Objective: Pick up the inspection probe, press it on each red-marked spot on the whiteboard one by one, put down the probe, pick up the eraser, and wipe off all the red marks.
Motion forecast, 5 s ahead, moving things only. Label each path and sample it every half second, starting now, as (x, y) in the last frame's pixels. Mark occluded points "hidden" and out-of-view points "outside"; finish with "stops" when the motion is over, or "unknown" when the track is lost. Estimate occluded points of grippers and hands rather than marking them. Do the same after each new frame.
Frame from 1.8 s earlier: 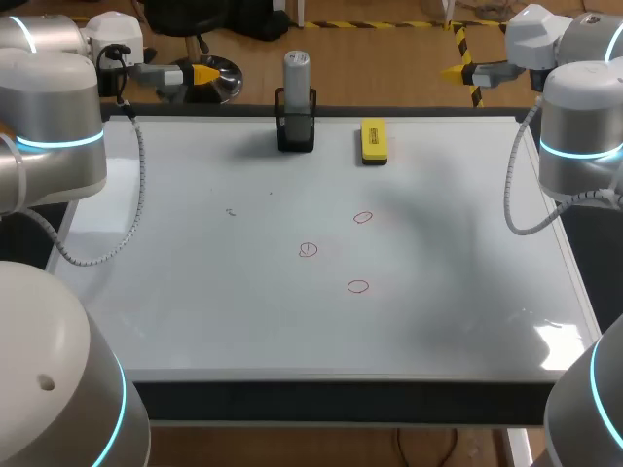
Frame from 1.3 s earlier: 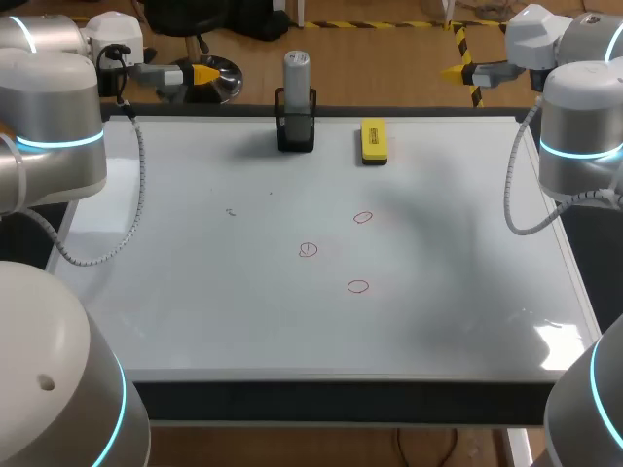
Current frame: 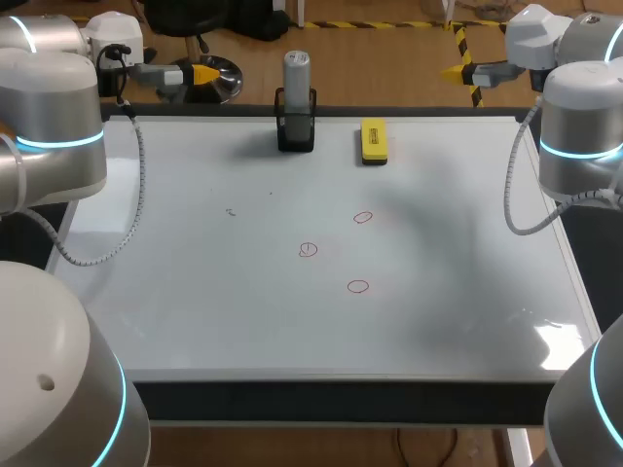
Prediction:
robot's left gripper: (183, 61) (183, 61) (183, 61) (183, 61) (183, 61) (183, 61) (186, 63) (205, 67) (240, 72) (273, 71) (296, 78)

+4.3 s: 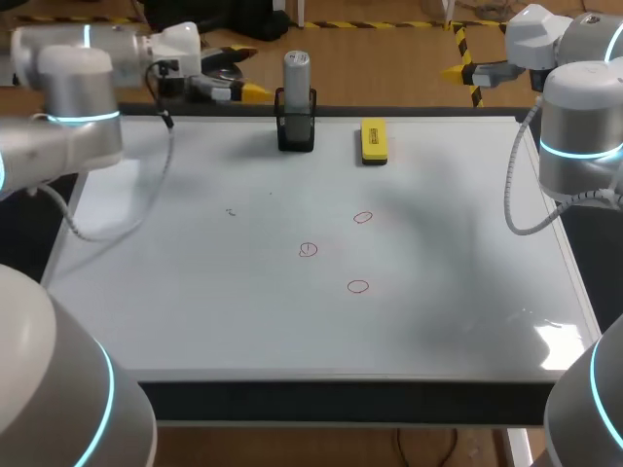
grey cylindrical inspection probe: (297, 96) (297, 96) (297, 96) (297, 96) (298, 94) (297, 88) (292, 72) (285, 50) (268, 38) (236, 44) (199, 59)
robot's left gripper: (261, 70) (288, 75) (306, 79) (312, 85) (313, 83) (311, 80) (309, 62) (301, 36) (285, 19) (251, 25) (213, 43)

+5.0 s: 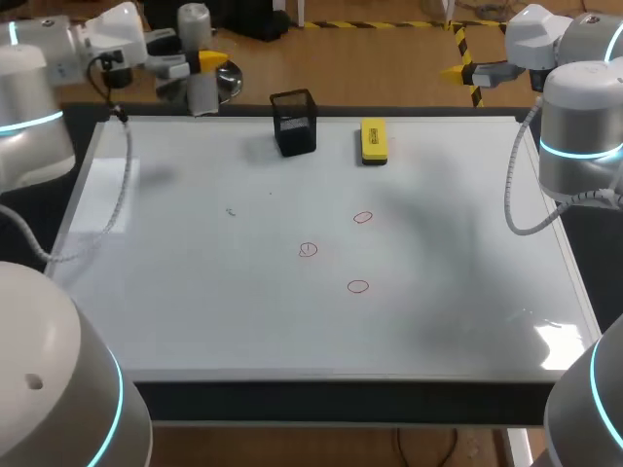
grey cylindrical inspection probe: (199, 59) (177, 71) stops
robot's left gripper: (213, 43) (190, 53) (187, 57) stops
robot's right gripper: (472, 52) (472, 52) (472, 52) (473, 52) (451, 50) (420, 63) (409, 82) (402, 92) (389, 108) (383, 116) (376, 121)

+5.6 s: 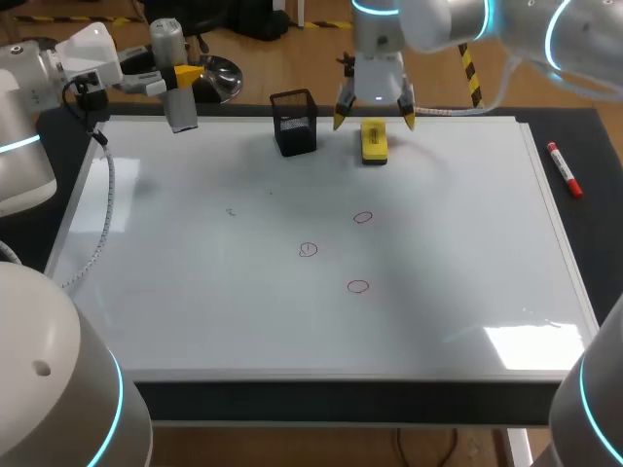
yellow whiteboard eraser: (374, 141) (374, 141) (374, 141) (382, 140) (389, 125) (401, 109) (434, 103) (473, 109) (490, 115) stops
robot's right gripper: (375, 129) (378, 134) (380, 137) (383, 136) (385, 126) (407, 104) (441, 98) (478, 105) (496, 111) stops

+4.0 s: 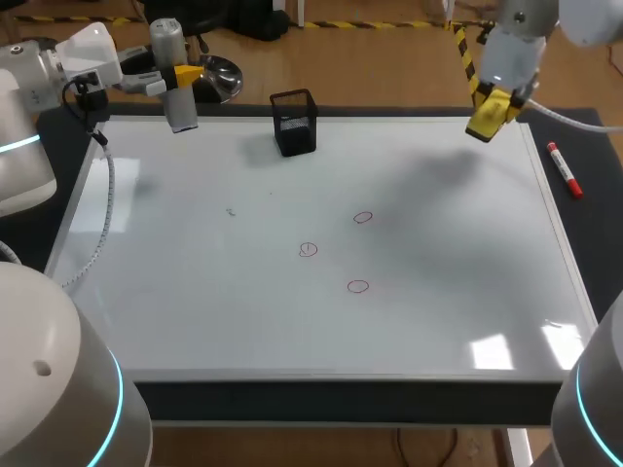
grey cylindrical inspection probe: (174, 75) (174, 75) (174, 75) (178, 76) (191, 79) (227, 91) (249, 118) (271, 145) (284, 162) (286, 163) (289, 169)
robot's left gripper: (187, 57) (187, 57) (187, 57) (187, 57) (203, 59) (246, 74) (275, 105) (290, 131) (304, 152) (305, 151) (308, 156)

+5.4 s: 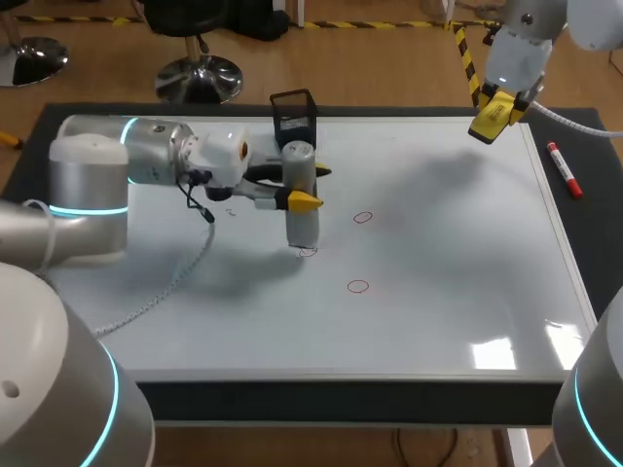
grey cylindrical inspection probe: (301, 195) (304, 202) (304, 205) (305, 205) (304, 203) (284, 182) (260, 149) (233, 118) (219, 104) stops
robot's left gripper: (319, 183) (323, 191) (320, 193) (323, 195) (321, 194) (304, 177) (276, 133) (245, 100) (231, 86) stops

